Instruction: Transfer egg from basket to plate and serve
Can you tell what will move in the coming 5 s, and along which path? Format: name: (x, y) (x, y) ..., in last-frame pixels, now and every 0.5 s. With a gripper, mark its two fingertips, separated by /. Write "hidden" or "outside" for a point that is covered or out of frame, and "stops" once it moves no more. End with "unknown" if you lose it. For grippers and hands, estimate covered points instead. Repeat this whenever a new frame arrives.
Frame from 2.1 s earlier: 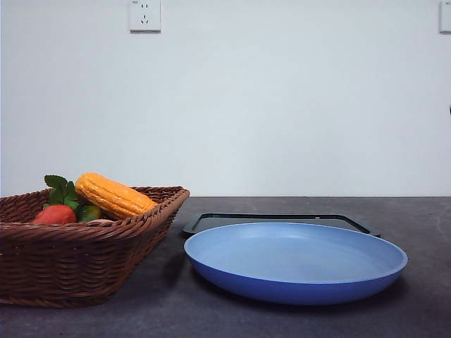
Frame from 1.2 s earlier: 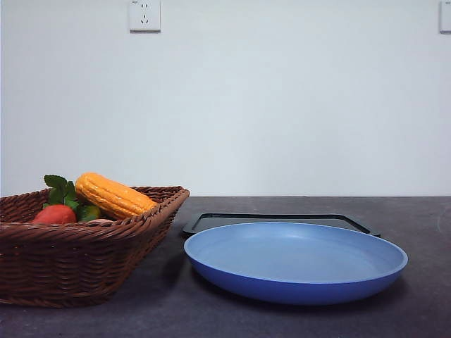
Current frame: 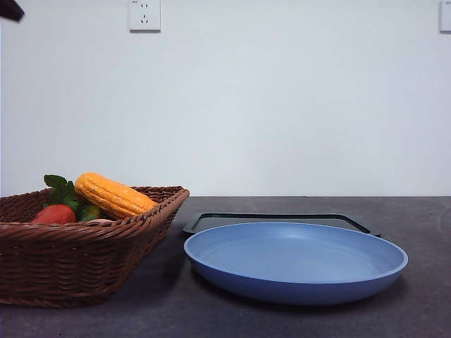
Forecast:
blue plate: (296, 263) (296, 263) (296, 263) (296, 263) (314, 245) (338, 224) (357, 208) (360, 207) (360, 207) (360, 208) (356, 207)
brown egg: (99, 237) (99, 237) (99, 237) (99, 237) (99, 237) (99, 237) (99, 237) (96, 236) (90, 235) (85, 213) (171, 75)
robot's left gripper: (19, 10)/(19, 10) (25, 47)/(45, 10) (28, 46)/(48, 9) (25, 51)/(46, 13) (30, 53)/(54, 8) (72, 133)/(110, 110) (100, 235)/(141, 227) (91, 261)/(133, 257) (92, 270)/(117, 269) (81, 259)/(102, 259) (177, 77)/(195, 66)
robot's right gripper: outside (428, 96)/outside (414, 217)/(446, 230) (372, 255)/(390, 265) (381, 249)/(381, 249) (424, 198)/(424, 198) (433, 178)/(433, 178) stops

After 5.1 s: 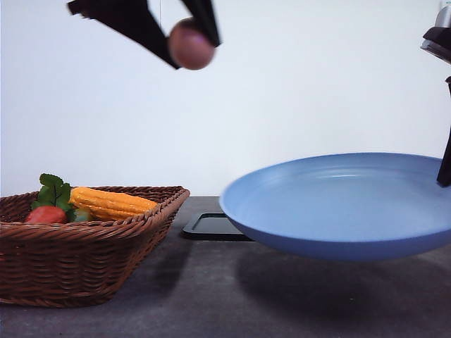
blue plate: (355, 206) (340, 211) (340, 216) (341, 222) (318, 211) (294, 198) (288, 202) (294, 215) stops
brown egg: (192, 44) (277, 122) (262, 165) (245, 211) (249, 202) (253, 192) (254, 196) (252, 207) (248, 207) stops
robot's left gripper: (198, 62)/(216, 50) (291, 133)/(315, 123) (298, 206)/(337, 199) (296, 150)/(352, 130) outside outside outside outside outside outside outside
robot's right gripper: (433, 181)/(433, 181) (420, 188)/(420, 188) (420, 190)/(420, 190) (421, 196)/(421, 196) (384, 206)/(384, 206) (345, 181)/(345, 181) (334, 210)/(334, 210) (342, 215)/(359, 223) (365, 117)/(367, 118) (350, 8)/(350, 8) (393, 35)/(393, 35)

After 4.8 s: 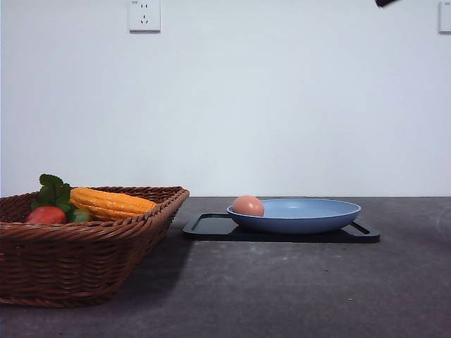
robot's right gripper: outside (421, 64)/(421, 64) outside outside outside outside outside outside outside outside outside

